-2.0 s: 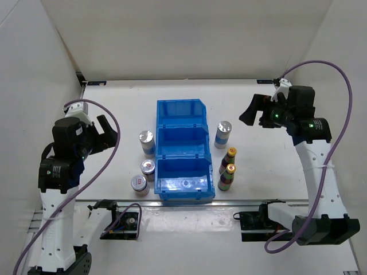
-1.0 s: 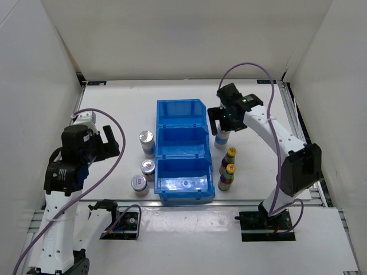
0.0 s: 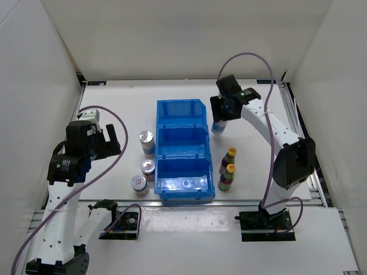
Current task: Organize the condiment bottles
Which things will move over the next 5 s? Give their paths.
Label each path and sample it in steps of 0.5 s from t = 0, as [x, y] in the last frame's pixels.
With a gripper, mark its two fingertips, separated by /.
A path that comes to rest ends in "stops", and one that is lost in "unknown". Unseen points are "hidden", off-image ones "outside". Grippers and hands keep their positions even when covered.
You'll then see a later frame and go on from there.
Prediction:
tall silver-lidded shaker with blue label: [220, 121] [194, 103] [196, 113] stops
tall silver-lidded shaker with blue label: [147, 144] [147, 144] [147, 144] [147, 142] [147, 132] [147, 121] [154, 105] [168, 113] [171, 113] stops
robot's left gripper: [97, 148]/[119, 145] [98, 147]/[119, 143] [104, 145]/[124, 140] [119, 135]/[139, 132] [141, 134]/[159, 134] [142, 134]/[155, 134] [149, 88]/[163, 87] [164, 106]/[177, 106] [164, 107]/[181, 106] [156, 96]/[175, 95] [124, 105]/[146, 102]
robot's right gripper: [216, 121]/[229, 119] [188, 107]/[200, 103] [188, 112]/[206, 108] [197, 79]/[219, 78] [213, 88]/[235, 89] [215, 91]/[236, 92] [217, 95]/[238, 96] [219, 100]/[240, 101] [221, 114]/[243, 115] [221, 145]/[241, 143] [226, 155]/[243, 153]

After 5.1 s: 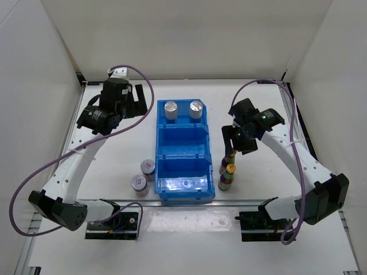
yellow-capped sauce bottle: [228, 161] [228, 161] [227, 150] [210, 137] [202, 135] [198, 138] stops
yellow-capped sauce bottle: [227, 178] [227, 178] [227, 178] [227, 178] [227, 178] [227, 178] [227, 178] [227, 178] [227, 178] [226, 172] [223, 159]
robot's left gripper: [123, 109]/[144, 106] [119, 114]/[141, 112] [116, 115]/[138, 113] [114, 116]/[136, 114] [112, 118]/[134, 116] [112, 121]/[134, 120] [110, 125]/[133, 124] [110, 129]/[132, 128] [110, 134]/[132, 133] stops
robot's right gripper: [227, 155]/[242, 153] [227, 152]/[235, 151] [226, 142]/[234, 140] [207, 128]/[214, 126] [199, 124]/[207, 121] [193, 130]/[199, 127] [187, 126]/[206, 118] [207, 131]/[228, 125] [224, 163]/[243, 160] [228, 171]/[239, 169] [225, 155]/[234, 154]

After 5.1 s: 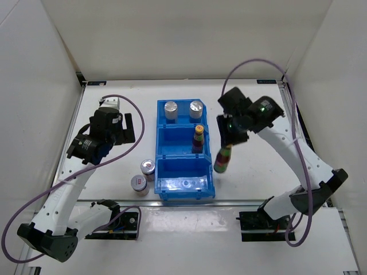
yellow-capped sauce bottle: [223, 158] [209, 118] [187, 122] [174, 127] [170, 131] [167, 135] [167, 138] stops
robot's left gripper: [109, 135]/[131, 133] [109, 135]/[131, 133] [108, 135]/[130, 133] [106, 136]/[128, 135] [102, 137]/[125, 137] [100, 138]/[123, 137] [100, 138]/[123, 137] [99, 140]/[122, 138] [111, 144]/[133, 145] [127, 144]/[144, 155] [137, 161]/[145, 177]
robot's right gripper: [223, 145]/[231, 144] [216, 99]/[225, 98] [183, 106]/[192, 102] [168, 111]/[176, 107] [161, 119]/[168, 115] [160, 124]/[167, 120] [161, 128]/[168, 124] [162, 129]/[170, 125] [156, 128]/[174, 119] [183, 79]/[208, 76] [197, 81]/[222, 78]

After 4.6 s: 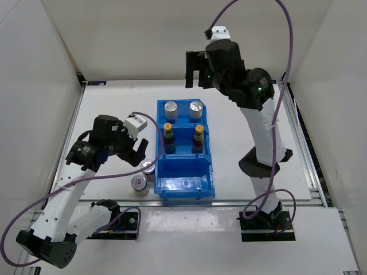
short silver-lidded jar: [149, 170] [149, 170] [149, 170] [147, 168] [142, 158] [144, 137] [168, 145] [193, 166] [197, 172] stops
robot's left gripper: [129, 144]/[145, 156] [137, 162]/[145, 178] [143, 157]/[150, 173] [146, 159]/[152, 171] [134, 150]/[144, 161] [133, 123]/[146, 133] [158, 133]/[169, 145] [189, 158]/[198, 171] [195, 165]/[204, 176] [186, 143]/[202, 159] [135, 163]/[155, 170]
robot's right gripper: [187, 76]/[212, 74] [199, 80]/[224, 78] [206, 79]/[231, 78] [208, 81]/[232, 80] [208, 81]/[231, 80] [217, 83]/[242, 83] [235, 96]/[262, 96] [239, 105]/[266, 105] [241, 111]/[268, 109] [240, 122]/[266, 119] [236, 125]/[261, 122]

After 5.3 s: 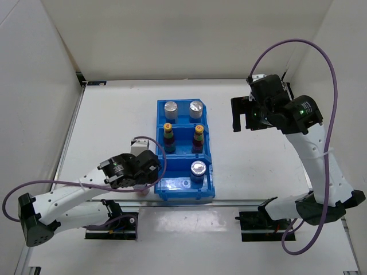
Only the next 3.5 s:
short silver-lidded jar: [140, 185] [141, 185] [139, 184] [138, 172] hidden hidden hidden [172, 175]
robot's left gripper: [133, 176]/[154, 176] [128, 184]/[148, 180] [129, 184]/[145, 179] [128, 174]/[143, 169] [141, 153]/[157, 152] [163, 167]/[179, 169] [164, 172]/[181, 174] [167, 150]/[188, 154]
robot's right gripper: [234, 125]/[259, 122] [232, 126]/[257, 123] [230, 127]/[255, 123] [230, 127]/[254, 123] [230, 127]/[254, 124] [230, 134]/[253, 130] [227, 144]/[249, 141] [227, 144]/[250, 140]

